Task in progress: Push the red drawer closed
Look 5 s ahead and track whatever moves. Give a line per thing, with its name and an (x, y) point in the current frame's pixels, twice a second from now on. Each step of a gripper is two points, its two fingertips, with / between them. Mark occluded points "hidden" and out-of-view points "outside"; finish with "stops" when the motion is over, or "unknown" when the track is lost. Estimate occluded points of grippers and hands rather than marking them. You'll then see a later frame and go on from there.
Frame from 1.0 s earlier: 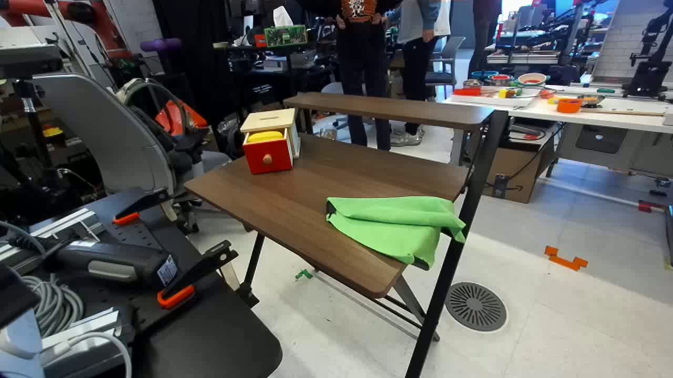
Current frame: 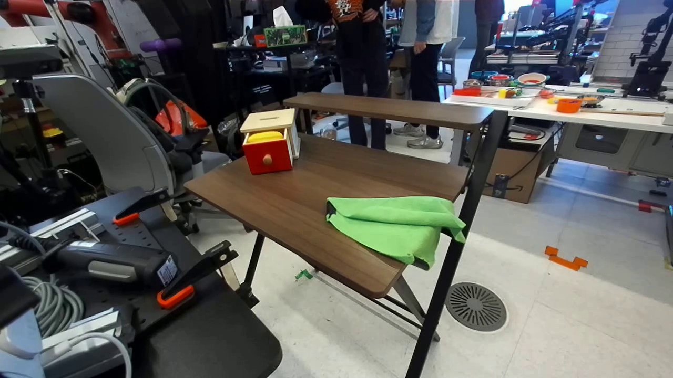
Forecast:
gripper: (199, 11)/(174, 33) (241, 105)/(201, 103) (257, 123)/(217, 123) (254, 126)/(213, 127) (265, 146)/(227, 146) (283, 158)/(247, 160) (278, 149)/(243, 152) (279, 153)/(245, 155) (286, 150)/(254, 153) (286, 148)/(254, 151) (287, 139)/(256, 143)

